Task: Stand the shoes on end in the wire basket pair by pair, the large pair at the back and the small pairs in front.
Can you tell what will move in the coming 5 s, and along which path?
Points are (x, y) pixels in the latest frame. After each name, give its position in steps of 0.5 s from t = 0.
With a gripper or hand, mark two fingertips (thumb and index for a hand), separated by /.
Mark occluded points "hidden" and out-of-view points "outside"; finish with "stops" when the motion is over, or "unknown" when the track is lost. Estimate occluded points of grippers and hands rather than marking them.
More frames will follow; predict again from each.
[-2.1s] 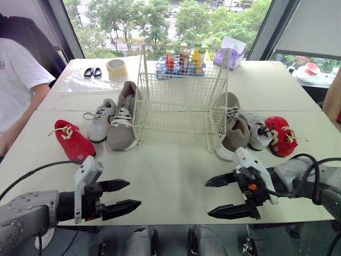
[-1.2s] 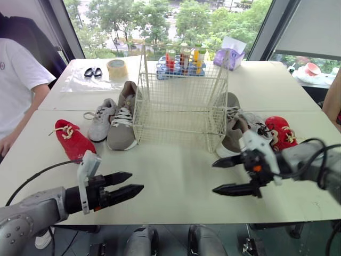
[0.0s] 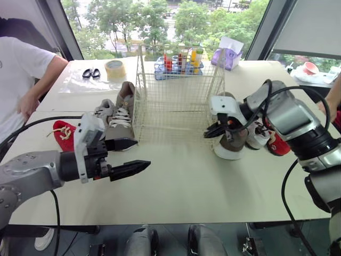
large taupe sneaker: (229, 127) (227, 126) (229, 127) (234, 129) (229, 127) (229, 127) (226, 126) (278, 28) (194, 3) (159, 26) (152, 20)
large taupe sneaker: (122, 118) (118, 119) (119, 119) (125, 118) (120, 119) (120, 119) (120, 119) (117, 118) stops
left gripper: (139, 141)/(151, 162) (139, 141)/(152, 161) (149, 140)/(161, 159) (166, 138)/(178, 156) (168, 151)/(184, 170) (159, 162)/(178, 174) (158, 158)/(177, 173) (153, 141)/(165, 148) (68, 32)/(67, 15) (92, 26)/(96, 15) (100, 24)/(101, 15)
right gripper: (206, 129)/(204, 136) (206, 132)/(203, 139) (223, 115)/(214, 124) (254, 78)/(233, 92) (265, 127)/(240, 129) (246, 130)/(224, 133) (240, 128)/(233, 130) (296, 31)/(291, 32) (234, 0)/(226, 0) (208, 5)/(203, 21) (207, 9)/(201, 16)
hand on the left: (18, 111)/(25, 121) (9, 113)/(15, 120) (9, 114)/(14, 121) (17, 116)/(20, 121) (1, 137)/(4, 141) (0, 120)/(3, 127) outside outside outside outside outside
hand on the right: (319, 106)/(328, 120) (312, 102)/(324, 114) outside outside (314, 107)/(328, 121) (312, 103)/(326, 118) (313, 105)/(328, 120) outside (311, 100)/(325, 114) outside outside

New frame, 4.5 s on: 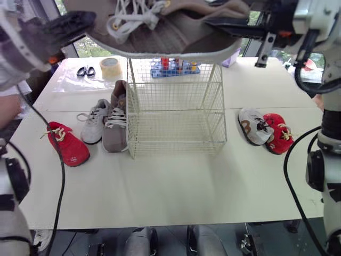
large taupe sneaker: (159, 26) (152, 20) (145, 14) (142, 12) (152, 19) (166, 23) (182, 26) (199, 29) (209, 37) (196, 64) (201, 68)
left gripper: (92, 26)/(96, 15) (100, 24)/(101, 15) (108, 22)/(106, 14) (114, 25)/(110, 18) (124, 39)/(121, 33) (134, 48)/(134, 43) (128, 68)/(135, 67) (121, 89)/(136, 90) (115, 105)/(136, 109) (115, 104)/(135, 108) (110, 101)/(130, 105)
right gripper: (208, 5)/(203, 21) (207, 9)/(201, 16) (206, 13)/(199, 11) (201, 6)/(195, 0) (197, 3)/(191, 0) (194, 2)/(188, 2) (202, 10)/(197, 12) (211, 19)/(206, 22) (217, 28)/(211, 36) (216, 35)/(207, 56) (238, 32)/(230, 55)
hand on the left: outside outside outside outside outside (0, 143)/(1, 150) outside outside outside (0, 136)/(0, 146) outside

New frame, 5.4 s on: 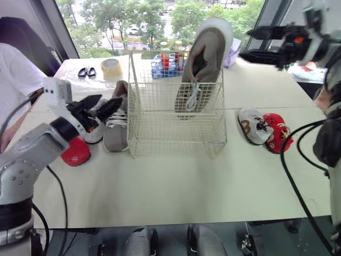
white wire basket: (177, 106) (180, 105) (184, 105) (185, 105) (186, 105) (186, 105) (188, 105) (187, 105) (185, 106) (183, 107) (182, 108)
large taupe sneaker: (204, 68) (207, 68) (212, 69) (214, 68) (216, 68) (215, 68) (217, 69) (217, 69) (215, 70) (212, 71) (210, 71)
large taupe sneaker: (117, 118) (120, 117) (124, 115) (123, 108) (96, 25) (155, 3) (169, 33) (169, 56) (168, 65) (166, 67) (165, 68)
small white sneaker with dark laces: (255, 126) (257, 127) (260, 129) (261, 129) (263, 129) (262, 129) (263, 130) (263, 130) (262, 129) (259, 129) (258, 129)
small white sneaker with light laces: (95, 122) (98, 121) (101, 119) (100, 116) (103, 115) (103, 115) (105, 115) (105, 115) (104, 116) (103, 117) (103, 118)
small red shoe: (278, 133) (280, 135) (284, 137) (285, 137) (286, 137) (285, 137) (287, 138) (287, 138) (285, 137) (282, 137) (280, 137)
left gripper: (102, 95)/(123, 99) (110, 92)/(119, 95) (124, 99)/(128, 101) (121, 93)/(124, 96) outside (156, 0)/(163, 0) (155, 14)/(161, 16) (145, 36)/(167, 46) (129, 74)/(153, 84) (138, 120)/(158, 126) (156, 139)/(177, 146)
right gripper: (246, 33)/(238, 55) (214, 94)/(213, 125) (202, 113)/(200, 146) (203, 107)/(198, 140) (213, 92)/(205, 123) (244, 70)/(237, 94) (255, 65)/(247, 87) (249, 74)/(241, 94) (269, 91)/(251, 99) (279, 123)/(253, 124) (272, 140)/(249, 141)

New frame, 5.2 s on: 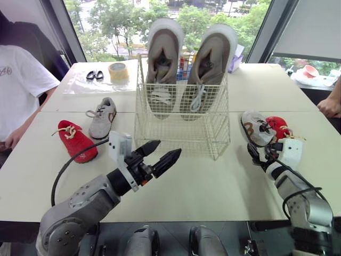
large taupe sneaker: (164, 68) (162, 68) (160, 65) stops
small white sneaker with dark laces: (257, 129) (256, 129) hidden hidden (178, 22) (163, 24) (136, 2) (163, 6) (168, 16) (172, 13) (214, 14)
left gripper: (161, 141)/(182, 149) (162, 148)/(182, 159) (112, 78)/(115, 72) (113, 37)/(111, 25) (128, 15)/(126, 2) (123, 17)/(125, 7) (98, 0)/(93, 0) (123, 0)/(118, 0) (140, 19)/(140, 9) (135, 29)/(138, 19) (137, 79)/(144, 73)
right gripper: (271, 141)/(248, 143) (266, 132)/(249, 134) (304, 26)/(289, 26) (260, 5)/(238, 22) (204, 12)/(177, 47) (205, 24)/(181, 56) (224, 33)/(212, 40) (206, 11)/(221, 0) (209, 3)/(220, 0) (205, 0)/(210, 0) outside
hand on the left: (6, 144)/(12, 149) (3, 146)/(8, 151) outside outside outside outside (0, 144)/(2, 151) stops
hand on the right: (318, 106)/(327, 117) (314, 104)/(325, 116) outside outside outside outside (312, 100)/(324, 111) (311, 98)/(322, 110) (311, 98)/(322, 110) (311, 99)/(325, 114) (315, 103)/(329, 119)

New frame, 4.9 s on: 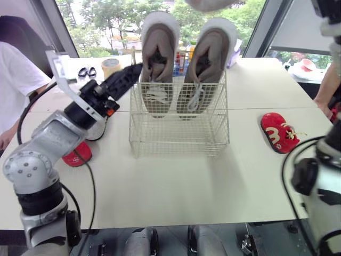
white wire basket: (178, 106) (178, 106) (178, 106) (178, 106) (181, 105) (182, 105) (183, 105) (183, 105) (183, 106) (185, 106) (186, 106)
large taupe sneaker: (207, 68) (206, 68) (206, 68) (206, 68) (210, 68) (212, 68) (212, 68) (213, 69) (211, 70) (214, 69) (216, 69)
large taupe sneaker: (159, 65) (159, 65) (159, 65) (159, 65) (161, 64) (163, 63) (164, 63) (164, 64) (164, 65) (167, 65) (168, 65)
small white sneaker with dark laces: (212, 1) (224, 67) (206, 97) (208, 106) (211, 107) (213, 107) (213, 107) (213, 107) (212, 107) (215, 107) (216, 108)
small white sneaker with light laces: (96, 119) (96, 119) (96, 119) (96, 119) (98, 117) (99, 117) (89, 81) (91, 49) (143, 41) (187, 67) (183, 81)
small red shoe: (279, 132) (279, 132) (279, 132) (279, 132) (282, 134) (283, 135) (284, 135) (284, 135) (282, 135) (286, 136) (287, 137)
left gripper: (140, 72)/(143, 63) (128, 108)/(149, 111) (124, 105)/(145, 109) (107, 106)/(127, 108) (91, 92)/(100, 96) (97, 97)/(101, 101) (84, 70)/(88, 74) (82, 45)/(86, 48) (129, 41)/(136, 42) (172, 73)/(181, 74) (172, 85)/(181, 87)
right gripper: outside (234, 35)/(228, 55) (212, 71)/(209, 97) (229, 49)/(229, 81) (205, 99)/(210, 135) (196, 121)/(199, 158) (195, 118)/(196, 154) (197, 110)/(196, 143) (207, 93)/(206, 117) (220, 117)/(218, 137) (227, 119)/(223, 138)
hand on the left: (0, 144)/(2, 150) (0, 143)/(3, 150) (0, 144)/(2, 151) (0, 144)/(2, 151) outside outside outside outside (3, 141)/(8, 147) (5, 140)/(10, 144) (6, 139)/(12, 144)

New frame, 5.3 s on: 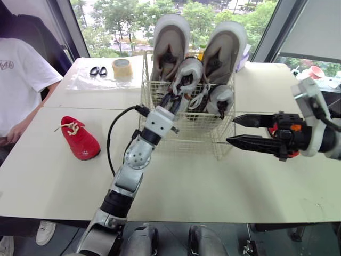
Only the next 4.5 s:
white wire basket: (187, 106) (186, 106) (186, 107) (185, 107) (180, 108) (179, 108) stops
large taupe sneaker: (216, 69) (215, 70) (214, 70) (213, 71) (207, 71) (206, 71) (203, 70) (204, 68) stops
large taupe sneaker: (169, 65) (168, 66) (168, 66) (167, 67) (161, 68) (159, 68) (156, 68) (154, 65) stops
small white sneaker with dark laces: (217, 108) (216, 108) (215, 108) (214, 108) (210, 108) stops
small white sneaker with light laces: (181, 90) (180, 94) (179, 99) (177, 104) (173, 105) (171, 105) stops
small red shoe: (288, 137) (286, 137) (285, 137) (284, 137) (279, 134) (278, 133) (279, 119) (234, 0) (177, 18) (164, 15)
left gripper: (172, 92)/(181, 95) (165, 102)/(175, 108) (158, 113)/(169, 121) (151, 124)/(163, 134) (165, 154)/(177, 172) (164, 157)/(177, 177) (127, 137)/(144, 148) (102, 18)/(95, 0) (127, 22)/(122, 1) (128, 19)/(129, 6)
right gripper: (232, 120)/(225, 139) (262, 128)/(248, 141) (292, 136)/(270, 142) (322, 144)/(293, 143) (310, 156)/(283, 152) (292, 140)/(270, 139) (287, 124)/(272, 125) (205, 0)/(184, 0) (204, 6)/(180, 44) (223, 10)/(204, 51)
hand on the left: (7, 139)/(13, 143) (7, 140)/(13, 144) (7, 140)/(13, 145) (6, 141)/(13, 146) (4, 146)/(10, 150) (2, 147)/(8, 151) (1, 149)/(5, 154) outside outside outside

